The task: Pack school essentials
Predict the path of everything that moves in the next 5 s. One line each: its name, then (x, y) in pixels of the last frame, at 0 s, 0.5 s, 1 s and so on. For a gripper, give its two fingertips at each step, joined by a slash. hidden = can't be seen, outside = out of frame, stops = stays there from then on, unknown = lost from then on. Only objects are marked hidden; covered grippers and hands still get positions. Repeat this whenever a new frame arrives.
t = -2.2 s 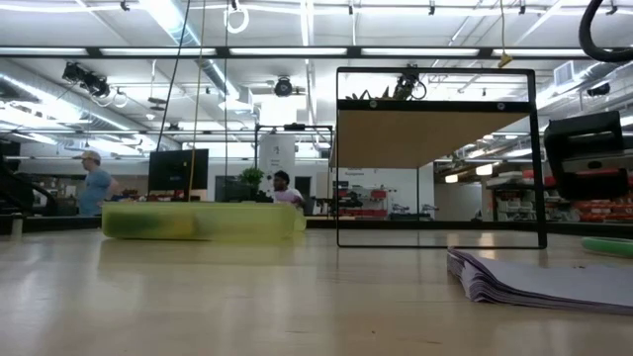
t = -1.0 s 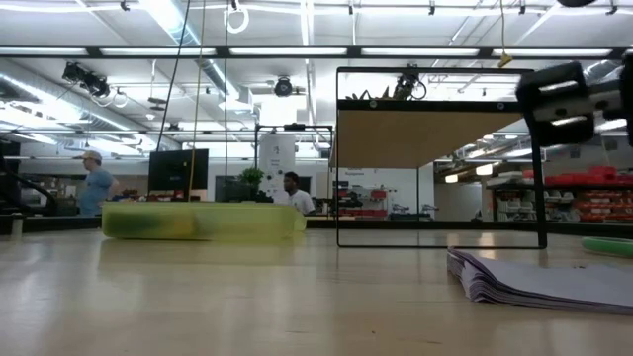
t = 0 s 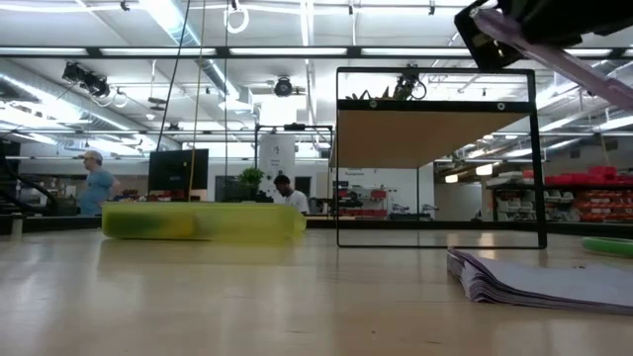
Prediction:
purple pen: (566, 63) (540, 47) (524, 25) hidden hidden hidden hidden hidden hidden hidden (292, 16)
robot's left gripper: outside outside (375, 51)/outside outside outside outside outside outside outside outside (299, 36)/(300, 31)
robot's right gripper: (531, 43)/(513, 51) (499, 22)/(484, 31) outside outside outside outside outside outside outside outside outside

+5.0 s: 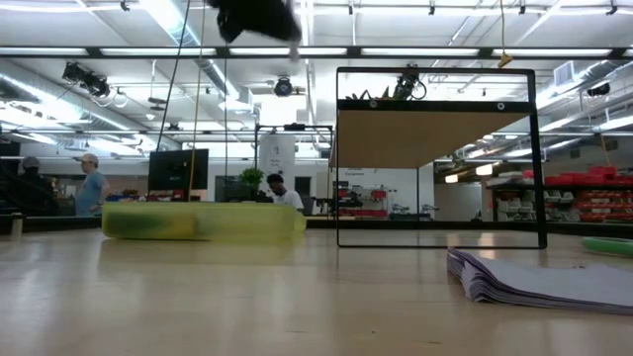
purple pen: (292, 16) (256, 69) (229, 133) (213, 155) hidden hidden hidden hidden hidden hidden hidden
robot's left gripper: (299, 36)/(300, 31) (249, 113)/(248, 111) (217, 167)/(215, 167) (190, 195)/(188, 196) (187, 204)/(182, 205) (193, 202)/(185, 205) (230, 165)/(226, 165) (241, 137)/(239, 133) (238, 127)/(236, 122) (228, 125)/(226, 119) (226, 107)/(225, 100)
robot's right gripper: outside outside outside outside outside outside outside outside outside/(572, 71) outside/(592, 159) outside

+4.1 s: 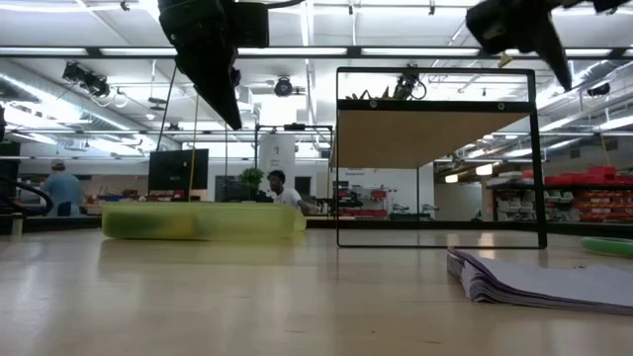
green-handled scissors: (619, 247) (622, 247) (625, 247) (625, 247) (624, 245) (599, 197) (507, 85) (430, 20) hidden hidden hidden
robot's left gripper: (238, 127)/(236, 122) (228, 122)/(226, 116) (225, 104)/(225, 97) (223, 97)/(222, 88) (210, 85)/(205, 72) (180, 65)/(166, 46) (168, 49)/(151, 22) outside outside outside outside
robot's right gripper: outside/(574, 92) outside/(609, 179) outside outside outside outside (527, 80)/(479, 95) outside outside outside outside

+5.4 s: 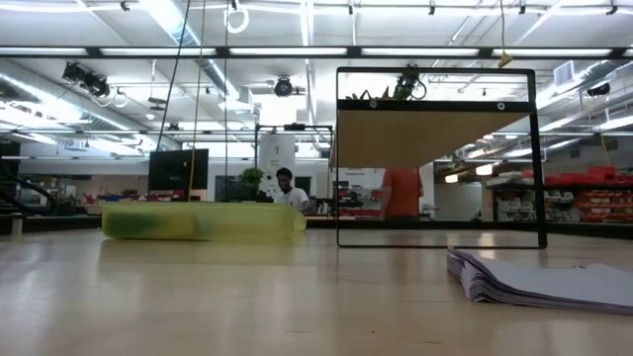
green-handled scissors: hidden hidden hidden hidden hidden hidden (265, 24) (245, 60) (227, 103) (221, 141) (215, 179)
robot's left gripper: outside outside outside outside outside outside (267, 39)/(266, 34) (221, 88)/(216, 85) (200, 132)/(193, 131) (165, 186)/(155, 187) (163, 209)/(152, 212)

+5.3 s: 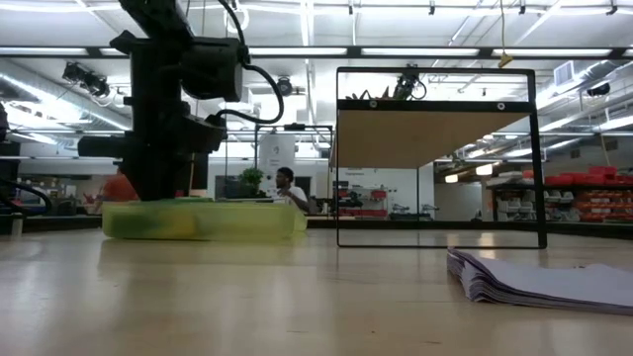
robot's left gripper: (166, 210)/(155, 213) (181, 200)/(163, 206) (194, 175)/(178, 175) (217, 139)/(195, 134) (281, 75)/(254, 67) (376, 82)/(342, 115) (478, 139)/(450, 179) (461, 202)/(425, 240) (486, 190)/(458, 221) (535, 186)/(506, 210) (492, 218)/(480, 223)

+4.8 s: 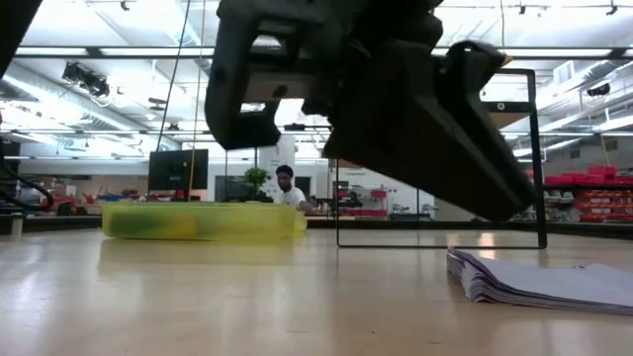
lavender notepad: (549, 283) (554, 283) (557, 284) (453, 288) (251, 292) (235, 287) (237, 287) (243, 288) (248, 289) (253, 289) (237, 276)
robot's left gripper: (524, 195)/(508, 205) (474, 230)/(468, 233) (535, 208)/(535, 209) (459, 286)/(459, 287) (209, 262)/(208, 262) (186, 192)/(176, 178) (181, 208)/(241, 189) (194, 237)/(254, 227) (193, 285)/(250, 280) (220, 284)/(225, 283) (213, 261)/(214, 261)

